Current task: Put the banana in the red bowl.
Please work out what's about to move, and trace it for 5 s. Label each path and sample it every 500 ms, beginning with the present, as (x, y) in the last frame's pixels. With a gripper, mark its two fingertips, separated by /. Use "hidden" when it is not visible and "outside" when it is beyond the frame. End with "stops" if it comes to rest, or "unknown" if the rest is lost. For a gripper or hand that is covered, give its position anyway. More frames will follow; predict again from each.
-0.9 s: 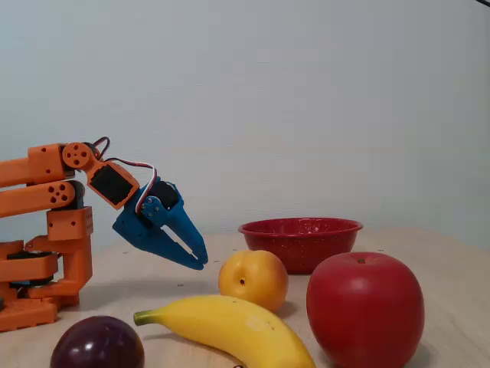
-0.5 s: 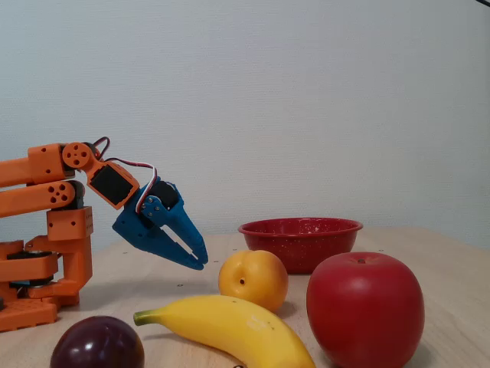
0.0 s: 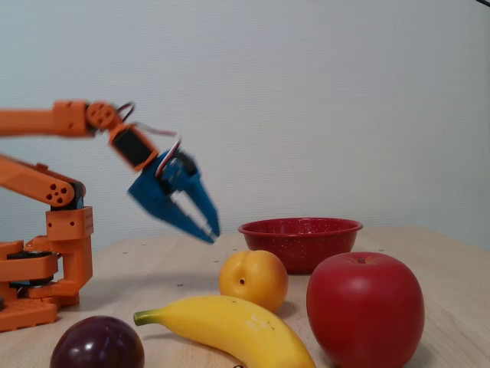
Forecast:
yellow banana: (236, 329) (236, 329) (236, 329) (236, 329) (236, 329) (223, 319) (207, 307) (227, 234) (248, 161) (266, 172) (278, 203)
blue robot gripper: (212, 242)/(218, 235) (235, 225)/(244, 218) (191, 270)/(241, 259) (176, 313)/(253, 294) (205, 352)/(287, 319) (201, 348)/(275, 316) (189, 333)/(250, 307) (220, 255)/(264, 229) (252, 177)/(278, 151) (271, 187)/(295, 163) (282, 218)/(308, 196)

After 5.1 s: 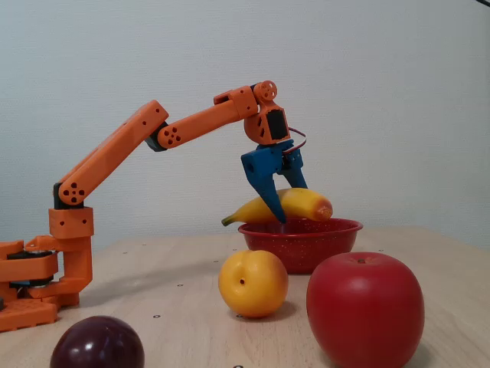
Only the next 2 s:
yellow banana: (280, 207) (304, 222) (311, 223) (315, 223) (320, 222)
blue robot gripper: (284, 222)/(310, 200) (288, 213)/(312, 201) (285, 158)/(290, 152) (246, 158)/(252, 151) (199, 209)/(204, 201)

